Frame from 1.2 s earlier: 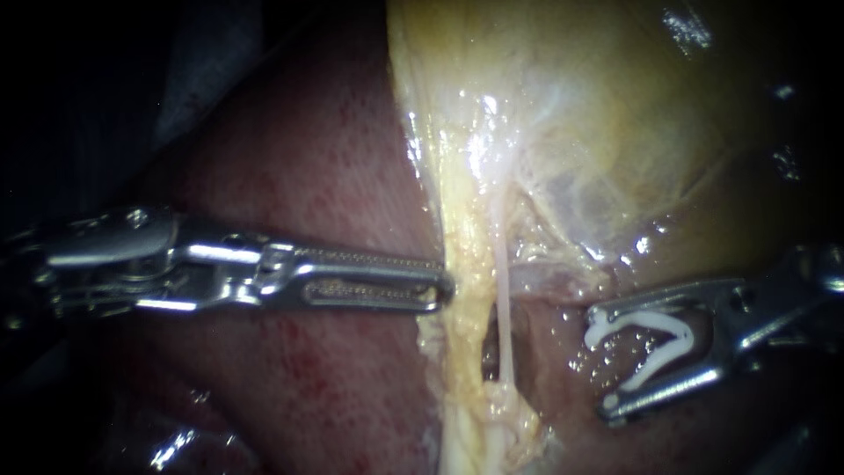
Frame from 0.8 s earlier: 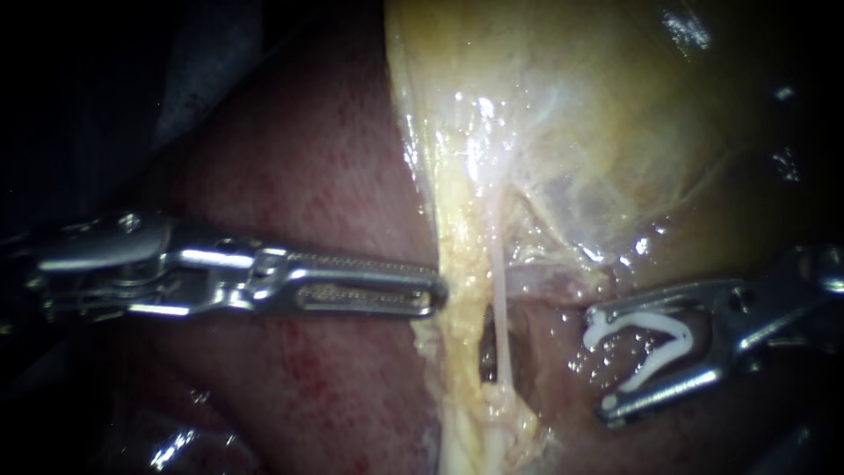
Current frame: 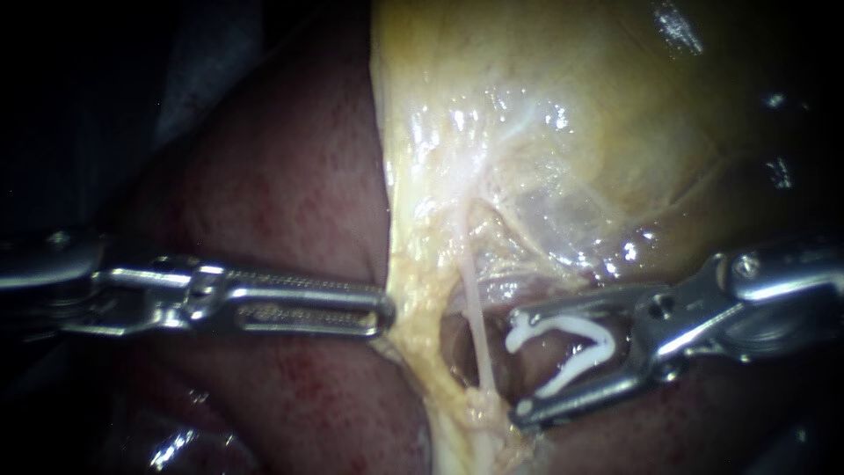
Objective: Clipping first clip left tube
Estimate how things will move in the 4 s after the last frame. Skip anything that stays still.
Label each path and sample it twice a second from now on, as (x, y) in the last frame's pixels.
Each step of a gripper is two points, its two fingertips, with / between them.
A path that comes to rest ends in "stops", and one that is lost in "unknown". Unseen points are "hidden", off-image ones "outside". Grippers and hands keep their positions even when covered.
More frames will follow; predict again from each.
white surgical clip: (564, 351) (516, 375) (493, 374) (474, 388) (455, 407) (441, 409) stops
left gripper: (394, 306)/(386, 321) (402, 317)/(394, 332) (407, 318)/(399, 334) (410, 319)/(402, 335) (414, 318)/(406, 334) (417, 318)/(409, 334) stops
right gripper: (509, 318)/(516, 420) (467, 347)/(471, 439) (453, 347)/(445, 434) (440, 366)/(427, 446) (417, 388)/(411, 460) (401, 395)/(400, 454) (396, 398)/(395, 434) (400, 404)/(400, 421) (400, 405)/(400, 422)

